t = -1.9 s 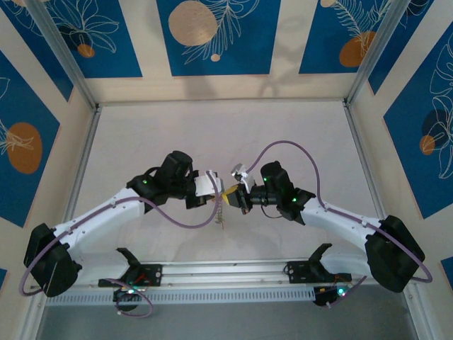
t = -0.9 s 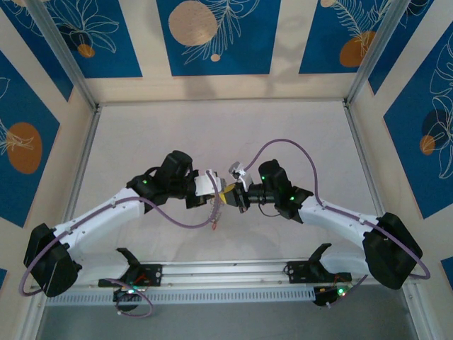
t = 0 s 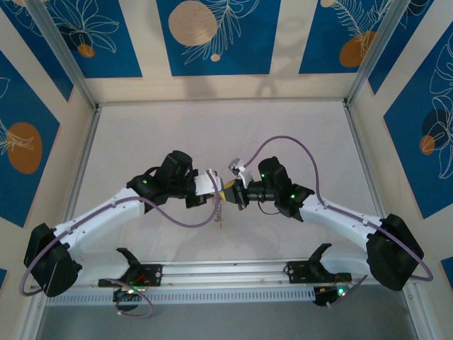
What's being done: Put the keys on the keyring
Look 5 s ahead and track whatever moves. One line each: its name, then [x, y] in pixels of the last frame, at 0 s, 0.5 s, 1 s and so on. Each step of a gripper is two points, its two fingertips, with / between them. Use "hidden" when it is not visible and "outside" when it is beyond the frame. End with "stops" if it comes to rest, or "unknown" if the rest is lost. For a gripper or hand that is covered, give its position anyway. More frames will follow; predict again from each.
metal disc keyring with small rings: [218, 205] [217, 205] [219, 204] [221, 207] [223, 210] stops
key with red head: [219, 193] [219, 192] [220, 191] [222, 196] [225, 200] stops
key with red tag: [221, 225] [220, 223] [224, 222] [226, 226] [227, 231] [228, 234] [228, 235] [227, 236] [225, 236] [228, 234] [229, 233]
robot's left gripper: [216, 191]/[216, 191] [215, 189]/[215, 189] [216, 191]/[216, 191] [219, 194]/[219, 194] [222, 198]/[222, 198] [224, 201]/[224, 201] [224, 200]/[224, 200] [224, 199]/[224, 202] [224, 197]/[224, 203] [224, 199]/[224, 204] [224, 201]/[224, 201]
robot's right gripper: [220, 190]/[220, 190] [221, 191]/[221, 190] [223, 190]/[226, 187] [230, 192]/[234, 185] [228, 199]/[229, 192] [227, 202]/[228, 198] [228, 202]/[228, 201] [230, 201]/[230, 200] [230, 201]/[230, 201] stops

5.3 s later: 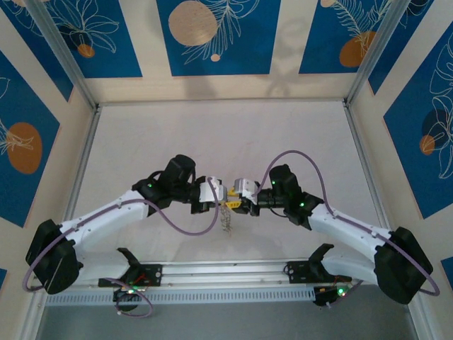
key with red tag: [229, 232] [230, 233] [230, 234] [231, 235] [233, 237] [234, 240] [229, 241] [223, 241] [220, 241] [218, 238] [224, 239]
robot's right gripper: [227, 203]/[228, 195] [234, 203]/[235, 199] [230, 206]/[230, 202] [229, 202]/[229, 201] [234, 196]/[234, 196] [231, 203]/[232, 196] [225, 208]/[225, 203] [224, 204]/[224, 204] stops

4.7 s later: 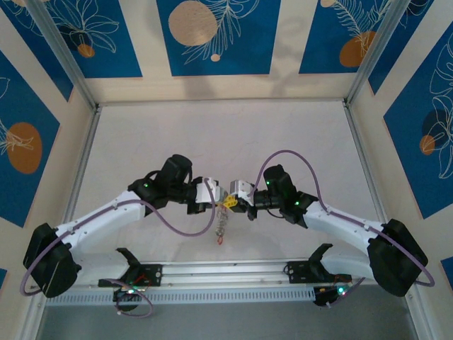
key with red tag: [220, 240] [226, 238] [221, 237] [226, 236] [227, 238] [228, 237] [227, 235] [224, 237] [221, 238] [225, 236] [231, 233]
robot's right gripper: [225, 204]/[225, 203] [225, 203]/[225, 202] [225, 204]/[226, 199] [227, 200]/[227, 200] [234, 195]/[234, 194] [230, 207]/[231, 199] [229, 211]/[231, 199] [230, 212]/[231, 204] [226, 216]/[228, 205] [225, 209]/[226, 206] [230, 203]/[230, 202]

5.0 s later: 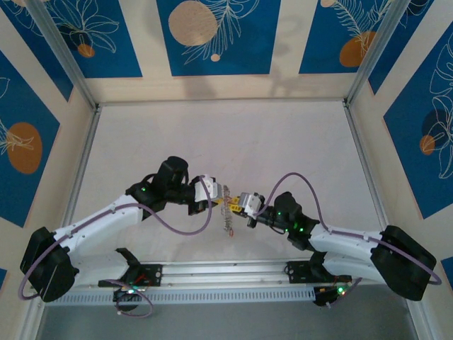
metal disc keyring with small rings: [227, 209] [230, 210] [233, 208] [237, 207] [242, 206] [242, 196] [241, 184] [239, 187] [234, 192] [225, 199] [220, 195]
key with red head: [229, 202] [229, 203] [229, 201] [233, 202] [238, 202] [244, 187] [251, 169] [245, 167] [238, 173] [226, 182] [224, 180]
key with red tag: [231, 233] [233, 236] [242, 230] [246, 227] [249, 224] [239, 213] [225, 200] [234, 211] [236, 220] [224, 222] [211, 211]
key with red-framed tag: [226, 202] [226, 204] [226, 202] [226, 200] [226, 199] hidden hidden hidden [231, 179] [226, 188] [228, 186]
robot's left gripper: [221, 199]/[221, 199] [222, 200]/[222, 200] [222, 200]/[222, 200] [208, 176]/[212, 184] [199, 169]/[205, 176] [189, 165]/[200, 173] [183, 161]/[196, 169] [176, 159]/[191, 167] [177, 159]/[191, 167] [209, 147]/[217, 161] [220, 165]/[222, 174]
robot's right gripper: [230, 203]/[230, 202] [233, 198]/[234, 197] [237, 197]/[237, 195] [246, 192]/[246, 191] [264, 185]/[263, 185] [261, 175]/[260, 174] [252, 158]/[251, 158] [246, 155]/[245, 155] [241, 164]/[240, 163] [224, 175]/[224, 174] [221, 172]/[221, 172]

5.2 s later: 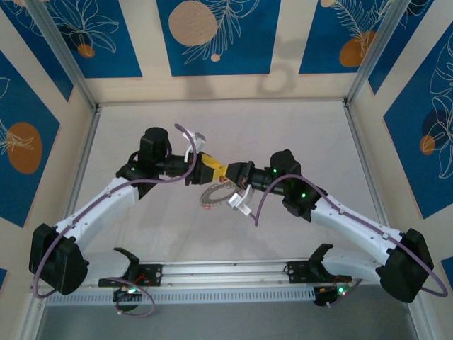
metal disc keyring with small rings: [218, 193] [218, 196] [219, 188] [216, 191] [215, 193] [216, 190] [219, 194] [224, 200] [222, 204] [226, 200] [228, 186]
key with red head: [223, 179] [223, 175] [222, 170] [219, 167] [219, 165] [220, 163] [223, 168] [226, 175] [226, 178] [225, 173] [227, 163]
key with red tag: [206, 207] [199, 208] [205, 198] [201, 206] [200, 216] [205, 217] [215, 221] [227, 225] [224, 229] [229, 225] [243, 205]
key with red-framed tag: [229, 186] hidden hidden hidden hidden [217, 193] [220, 198] [224, 205] [221, 214] [227, 214] [228, 196]
robot's left gripper: [221, 167]/[222, 173] [218, 172]/[220, 177] [218, 171]/[220, 176] [219, 171]/[219, 173] [218, 174]/[218, 174] [219, 172]/[219, 172] [220, 175]/[220, 175] [223, 182]/[223, 182] [224, 185]/[224, 185] [221, 180]/[223, 188] [198, 158]/[211, 169]
robot's right gripper: [221, 171]/[221, 170] [222, 167]/[221, 167] [221, 163]/[220, 163] [217, 164]/[217, 164] [219, 166]/[217, 165] [230, 163]/[228, 157] [240, 170]/[242, 157] [232, 181]/[230, 170] [227, 184]/[226, 181] [225, 175]/[225, 174] [227, 163]/[227, 162]

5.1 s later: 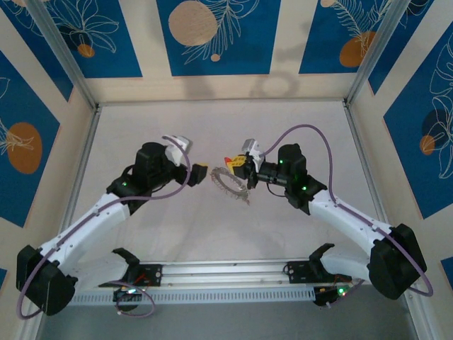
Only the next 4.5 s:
metal disc keyring with small rings: [229, 183] [230, 184] [238, 180] [247, 174] [262, 162] stops
key with red head: [228, 161] [232, 160] [244, 154] [258, 148] [280, 144] [279, 146] [279, 148] stops
key with red tag: [247, 201] [250, 197] [251, 199] [254, 197] [263, 185] stops
key with red-framed tag: [228, 193] [211, 191] [216, 181] [224, 169] [242, 152] [243, 149] [245, 146] stops
robot's left gripper: [183, 152]/[205, 164] [151, 158]/[177, 158] [152, 159]/[178, 159] [160, 163]/[185, 164] [153, 179]/[178, 177] [147, 176]/[173, 175] [151, 162]/[176, 170] [135, 163]/[161, 167] [138, 165]/[162, 168] [137, 162]/[161, 165]
robot's right gripper: [229, 163]/[229, 162] [233, 161]/[233, 161] [242, 152]/[242, 152] [256, 149]/[257, 149] [280, 146]/[281, 147] [294, 148]/[297, 152] [293, 140]/[307, 144] [281, 176]/[305, 171] [283, 169]/[306, 166] [285, 155]/[308, 153]

